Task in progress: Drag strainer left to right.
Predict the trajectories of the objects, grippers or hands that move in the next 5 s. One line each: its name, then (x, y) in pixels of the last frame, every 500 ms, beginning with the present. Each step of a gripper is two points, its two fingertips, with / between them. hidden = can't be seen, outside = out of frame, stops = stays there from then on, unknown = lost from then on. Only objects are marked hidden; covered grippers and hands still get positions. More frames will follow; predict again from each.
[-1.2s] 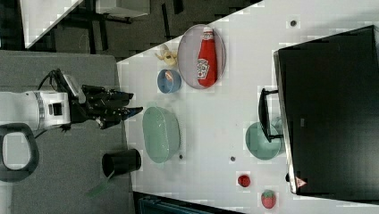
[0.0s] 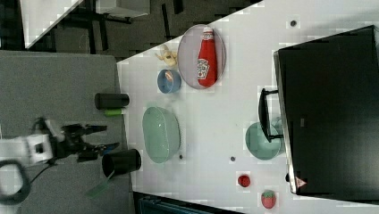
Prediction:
green oval strainer: (161, 134) (161, 134) (161, 134) (162, 134) (163, 134) (167, 133) (173, 132) (181, 132) (192, 132) (202, 131) (213, 131)
black robot gripper: (107, 128)/(119, 145) (127, 135)/(130, 155) (149, 133)/(151, 153) (160, 125)/(162, 146) (166, 117)/(168, 140) (171, 118)/(172, 142) (176, 115)/(178, 140) (186, 115)/(187, 141) (198, 114)/(199, 140) (211, 112)/(212, 139) (223, 110)/(225, 138)

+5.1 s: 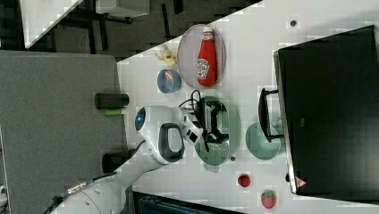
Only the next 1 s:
green oval strainer: (216, 131) (221, 130) (227, 130)
black robot gripper: (226, 110)/(228, 138) (226, 115)/(230, 142) (226, 121)/(231, 145)

